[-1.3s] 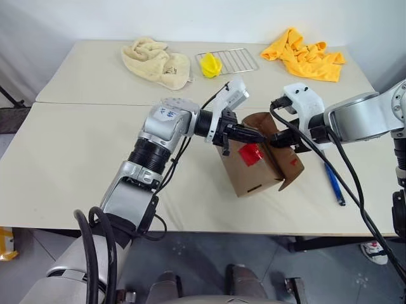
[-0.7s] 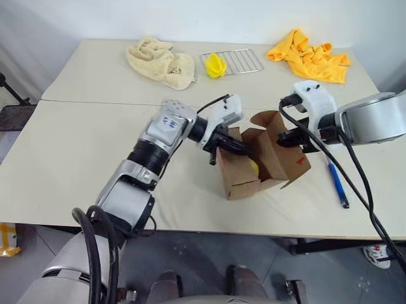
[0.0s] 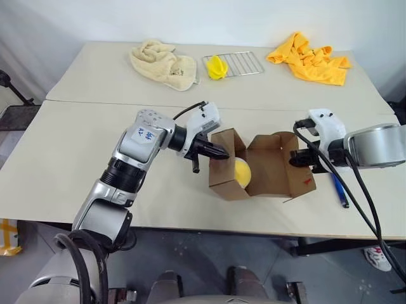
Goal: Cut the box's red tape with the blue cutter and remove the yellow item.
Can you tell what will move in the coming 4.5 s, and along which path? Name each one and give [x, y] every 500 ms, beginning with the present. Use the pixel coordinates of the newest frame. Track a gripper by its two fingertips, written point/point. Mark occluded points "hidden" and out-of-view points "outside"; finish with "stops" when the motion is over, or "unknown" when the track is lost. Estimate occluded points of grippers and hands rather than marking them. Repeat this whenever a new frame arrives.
cardboard box with red tape: [260, 166] [258, 177] [256, 175] [265, 170] [269, 170] [273, 169] [274, 170] [275, 170] [273, 170] [270, 170]
yellow and white plush toy: [237, 173] [235, 183] [238, 181] [243, 179] [245, 179] [246, 180] [248, 177] [250, 174] [235, 130] [209, 77]
left gripper: [229, 157]/[228, 154] [218, 171]/[217, 168] [218, 176]/[217, 174] [220, 174]/[219, 171] [232, 167]/[235, 153] [245, 160]/[250, 136] [252, 172]/[257, 153] [254, 173]/[258, 160] [239, 129]/[238, 120] [211, 75]/[206, 67]
right gripper: [289, 163]/[290, 159] [282, 176]/[284, 172] [273, 172]/[275, 169] [271, 161]/[273, 158] [302, 178]/[308, 160] [332, 196]/[343, 162] [338, 198]/[352, 164] [342, 199]/[361, 164] [345, 180]/[361, 145] [342, 156]/[354, 118]

